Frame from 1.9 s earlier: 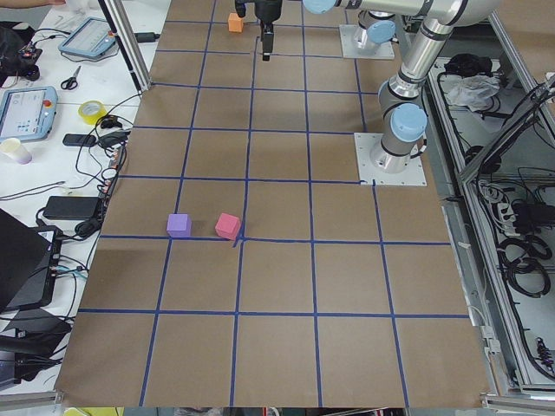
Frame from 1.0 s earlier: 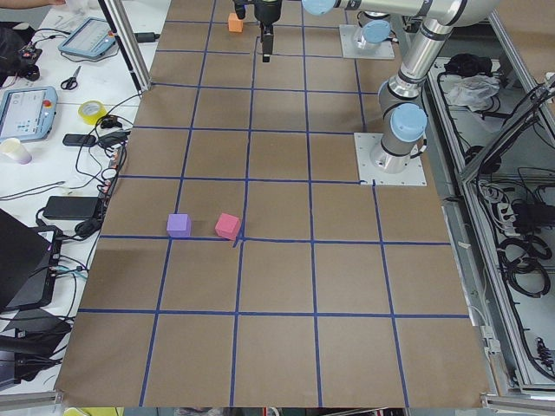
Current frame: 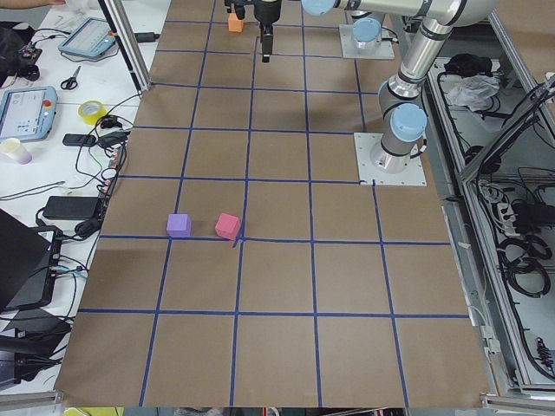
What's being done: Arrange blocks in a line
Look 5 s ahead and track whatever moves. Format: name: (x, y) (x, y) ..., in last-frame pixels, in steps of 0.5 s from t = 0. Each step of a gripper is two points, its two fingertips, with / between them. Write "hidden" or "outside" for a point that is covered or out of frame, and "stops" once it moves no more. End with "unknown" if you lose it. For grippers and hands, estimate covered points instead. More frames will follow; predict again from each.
orange block: (235, 23) (235, 22) (235, 21) (232, 26) (231, 41) (229, 57) (229, 68) (229, 79) (229, 87) (230, 91) (230, 92)
robot's right gripper: (230, 15)/(234, 6) (234, 25)/(237, 17) (235, 26)/(237, 19) (231, 18)/(232, 12) (224, 30)/(224, 23) (230, 62)/(231, 56) (228, 79)/(228, 72) (229, 86)/(230, 79) (230, 91)/(230, 84) (230, 94)/(230, 86) (228, 90)/(228, 81)

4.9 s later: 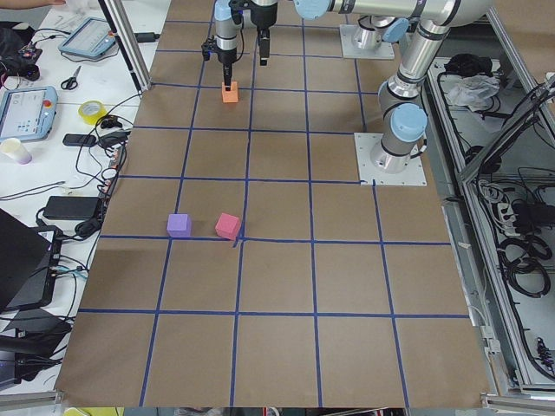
orange block: (230, 92) (230, 92) (230, 92) (230, 92) (230, 92) (230, 92) (230, 93) (224, 92) (214, 112) (203, 148) (194, 182)
robot's left gripper: (263, 66)/(261, 48) (253, 72)/(251, 55) (228, 88)/(228, 71) (224, 94)/(224, 79) (227, 94)/(226, 80) (229, 98)/(229, 85) (230, 100)/(229, 87) (227, 97)/(227, 89) (207, 109)/(206, 101) (193, 147)/(192, 137) (193, 191)/(194, 180)
robot's right gripper: (228, 92)/(229, 83) (224, 68)/(225, 60) (237, 14)/(238, 6) outside outside outside outside outside stops

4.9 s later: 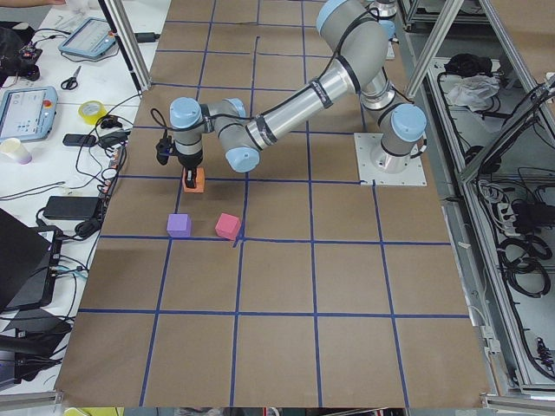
orange block: (193, 180) (196, 198) (199, 215) (201, 220) (202, 223) stops
robot's left gripper: (192, 187)/(194, 175) (194, 217)/(195, 204) (197, 225)/(197, 212) (200, 228)/(200, 215) (201, 231)/(202, 218) (200, 231)/(202, 219) (200, 232)/(202, 220) (201, 233)/(203, 220) (202, 234)/(204, 222) (199, 237)/(203, 215) (203, 216)/(208, 194)

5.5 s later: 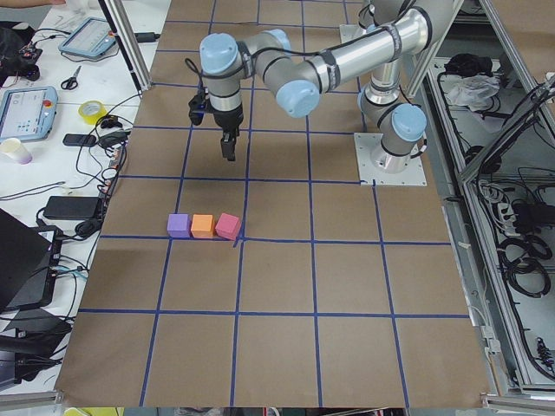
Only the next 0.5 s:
robot's left gripper: (232, 160)/(235, 137) (256, 100)/(256, 80)

